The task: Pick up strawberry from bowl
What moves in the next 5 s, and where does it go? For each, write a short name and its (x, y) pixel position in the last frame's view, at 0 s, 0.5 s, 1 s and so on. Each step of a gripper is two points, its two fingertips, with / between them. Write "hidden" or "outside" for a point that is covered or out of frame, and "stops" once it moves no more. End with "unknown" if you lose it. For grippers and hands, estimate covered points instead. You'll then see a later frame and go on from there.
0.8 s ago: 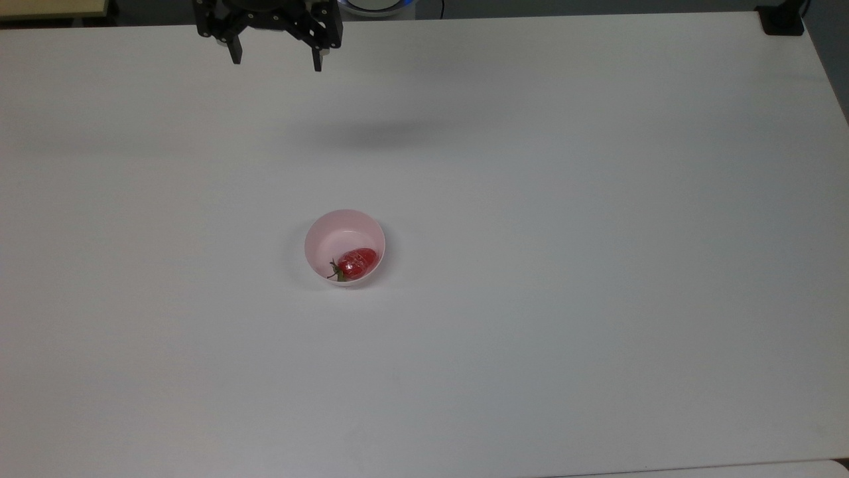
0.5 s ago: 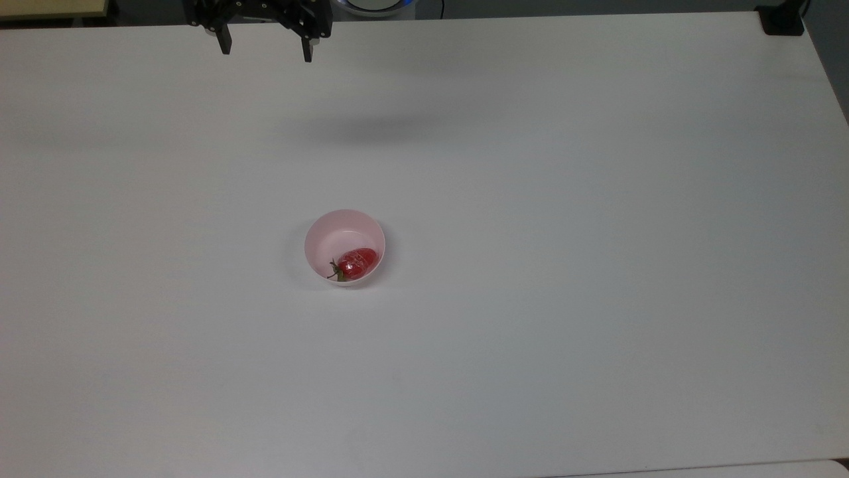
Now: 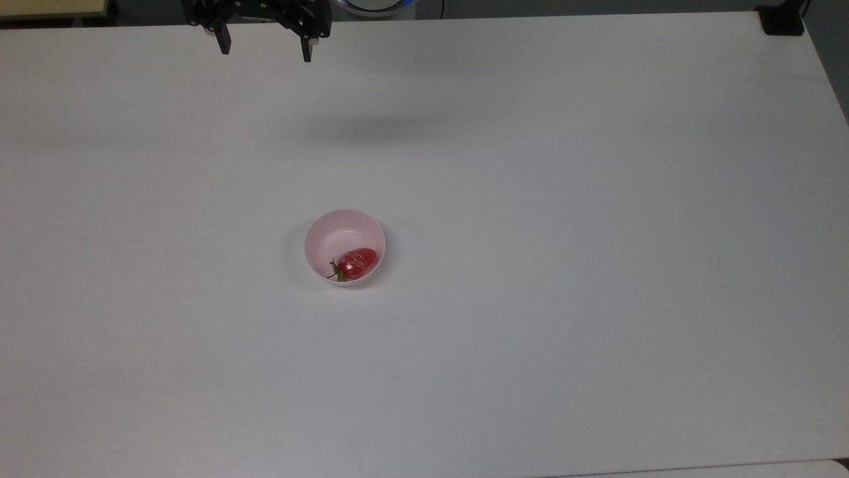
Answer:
red strawberry: (354, 264) (354, 264) (354, 264) (354, 264) (346, 257) (338, 251) (331, 254) (328, 256) (329, 256) (330, 256) (326, 248)
pink bowl: (345, 247) (345, 247) (345, 247) (345, 247) (343, 240) (340, 236) (328, 237) stops
gripper: (229, 49)/(303, 56) (228, 52)/(303, 59) (266, 145)/(332, 157) (336, 234)/(384, 245) (337, 256)/(373, 265) (327, 259)/(360, 268) (316, 258)/(350, 270) (296, 251)/(331, 264) (301, 238)/(334, 250) (304, 239)/(337, 250) (306, 243)/(347, 257)

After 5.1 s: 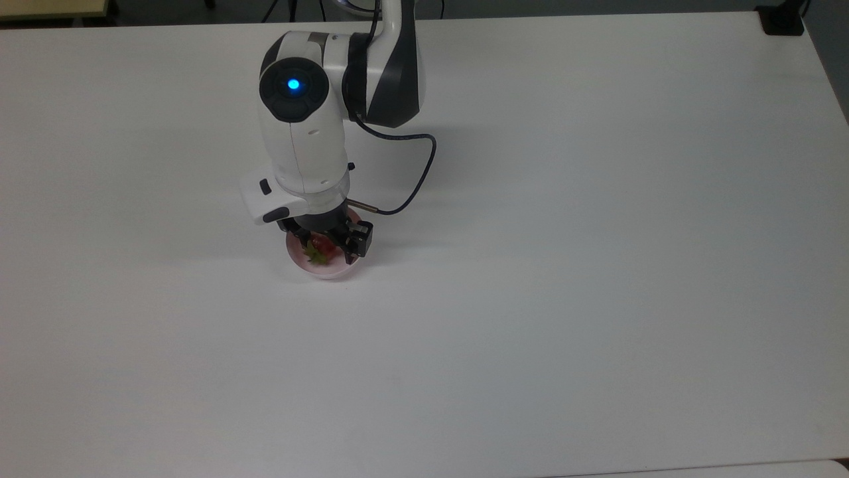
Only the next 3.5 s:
red strawberry: (325, 246) (327, 244) (318, 233) (228, 213) (146, 238) (146, 254) stops
gripper: (308, 244)/(349, 257) (319, 250)/(342, 256) (307, 236)/(332, 242) (203, 214)/(228, 220) (139, 243)/(161, 251) (124, 253)/(165, 273) (147, 161)/(207, 183) (264, 60)/(334, 69)

